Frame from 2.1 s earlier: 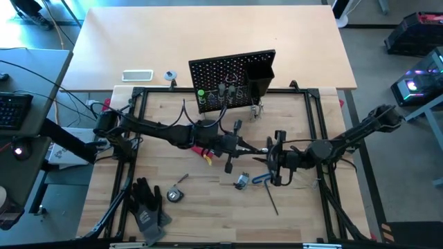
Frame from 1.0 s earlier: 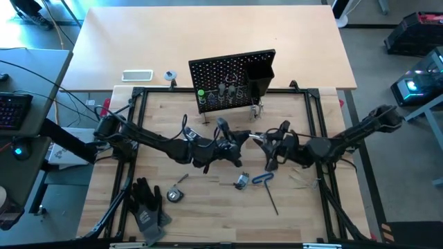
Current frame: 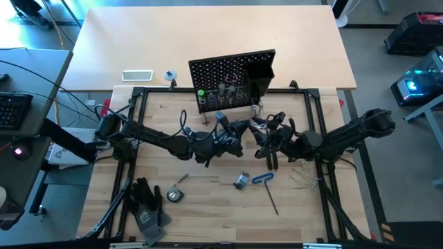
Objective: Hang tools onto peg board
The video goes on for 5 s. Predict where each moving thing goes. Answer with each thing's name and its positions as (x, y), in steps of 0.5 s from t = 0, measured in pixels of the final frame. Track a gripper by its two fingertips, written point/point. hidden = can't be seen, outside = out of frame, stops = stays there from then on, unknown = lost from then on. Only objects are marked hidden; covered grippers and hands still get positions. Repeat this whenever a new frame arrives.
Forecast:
silver wrench: (255, 125) (254, 123) (252, 124) (250, 125) (248, 128) (247, 133) (246, 139) (246, 137) (246, 133) (244, 128) (243, 119)
robot's left gripper: (249, 122)/(249, 122) (249, 120)/(249, 121) (249, 123)/(250, 127) (244, 115)/(246, 121) (243, 115)/(243, 117) (244, 120)/(244, 120) (247, 126)/(247, 126) (245, 124)/(245, 124) (243, 121)/(243, 121) (242, 116)/(242, 116) (241, 108)/(241, 108)
robot's right gripper: (249, 123)/(253, 117) (247, 119)/(248, 118) (246, 120)/(247, 119) (246, 120)/(247, 119) (244, 123)/(245, 122) (243, 130)/(243, 128) (242, 140)/(244, 135) (247, 136)/(248, 132) (250, 138)/(252, 134) (253, 138)/(254, 134) (253, 135)/(254, 131)

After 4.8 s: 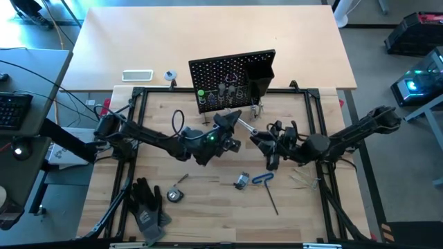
silver wrench: (242, 122) (243, 115) (247, 114) (251, 113) (254, 113) (255, 113) (256, 119) (252, 150) stops
robot's left gripper: (241, 110)/(241, 110) (241, 107)/(241, 107) (244, 109)/(244, 109) (244, 111)/(244, 111) (246, 113)/(246, 113) (244, 112)/(244, 113) (243, 112)/(243, 113) (239, 115)/(239, 115) (239, 145)/(239, 145) (241, 151)/(241, 156) (239, 156)/(238, 162)
robot's right gripper: (252, 137)/(252, 133) (253, 126)/(253, 123) (251, 119)/(252, 116) (251, 114)/(252, 112) (245, 115)/(245, 115) (245, 115)/(245, 115) (245, 118)/(245, 118) (240, 137)/(240, 137) (258, 155)/(258, 155) (257, 151)/(259, 147) (256, 150)/(256, 148)

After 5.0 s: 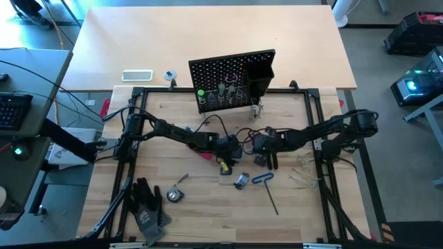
robot's left gripper: (239, 156)/(238, 162) (237, 158)/(236, 162) (236, 162)/(236, 165) (237, 161)/(236, 164) (239, 163)/(238, 167) (238, 164)/(238, 165) (235, 166)/(235, 166) (235, 167)/(235, 167) (235, 167)/(235, 167) (234, 164)/(234, 164) (235, 160)/(235, 160)
robot's right gripper: (256, 150)/(256, 148) (254, 151)/(255, 149) (254, 151)/(255, 149) (254, 151)/(254, 149) (254, 151)/(254, 149) (254, 150)/(254, 149) (255, 152)/(256, 145) (252, 158)/(252, 151) (253, 157)/(253, 150) (256, 162)/(256, 159) (255, 162)/(255, 161)

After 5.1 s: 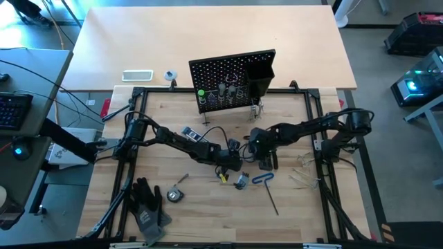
silver wrench: (253, 152) (254, 150) (257, 140) (261, 126) (264, 117) (263, 115) (262, 114) (262, 111) stops
robot's left gripper: (235, 159)/(235, 159) (226, 146)/(226, 146) (231, 138)/(231, 138) (243, 132)/(243, 133) (247, 134)/(247, 134) (247, 134)/(247, 134) (246, 138)/(246, 138) (247, 139)/(247, 140) (247, 141)/(247, 141) (248, 147)/(248, 147) (243, 162)/(243, 163)
robot's right gripper: (255, 162)/(255, 160) (253, 159)/(253, 158) (254, 142)/(254, 141) (272, 127)/(272, 126) (272, 129)/(273, 128) (270, 126)/(271, 125) (270, 126)/(271, 125) (271, 123)/(272, 122) (272, 115)/(273, 114) (269, 113)/(270, 112) (266, 114)/(268, 112)

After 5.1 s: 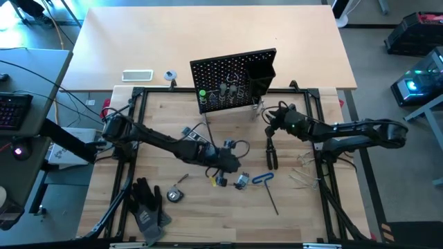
robot's left gripper: (241, 164)/(240, 165) (237, 167)/(237, 168) (234, 172)/(234, 172) (234, 176)/(234, 177) (241, 177)/(240, 177) (242, 182)/(242, 183) (242, 183)/(242, 183) (246, 175)/(246, 175) (249, 165)/(249, 166) (247, 165)/(247, 166) (246, 159)/(246, 161)
robot's right gripper: (265, 115)/(268, 112) (264, 120)/(267, 117) (261, 128)/(264, 124) (265, 146)/(268, 142) (273, 154)/(277, 150) (273, 154)/(276, 151) (269, 156)/(273, 152) (270, 155)/(272, 153) (269, 153)/(269, 152) (265, 158)/(266, 154) (266, 160)/(268, 151)

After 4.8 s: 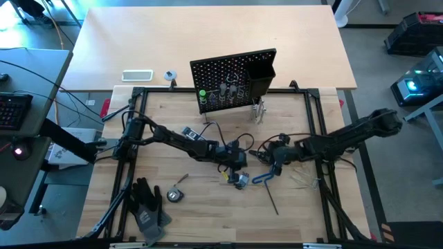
black pliers: (264, 158) (264, 158) (265, 158) (265, 158) (266, 158) (267, 159) (267, 160) (265, 165) (254, 166) (251, 166) (250, 166)
blue T-handle hex key: (267, 190) (267, 190) (267, 190) (267, 190) (267, 190) (267, 190) (267, 190) (263, 194) (256, 199) stops
robot's left gripper: (247, 164)/(247, 165) (249, 157)/(249, 158) (251, 152)/(251, 154) (253, 152)/(253, 153) (251, 153)/(251, 153) (251, 154)/(251, 155) (251, 158)/(251, 158) (252, 157)/(252, 157) stops
robot's right gripper: (265, 159)/(268, 150) (267, 161)/(269, 153) (268, 161)/(270, 153) (268, 161)/(270, 153) (270, 161)/(272, 152) (271, 165)/(275, 158) (269, 165)/(272, 160) (266, 166)/(268, 163) (258, 165)/(258, 164) (257, 164)/(258, 163) (255, 161)/(256, 159)

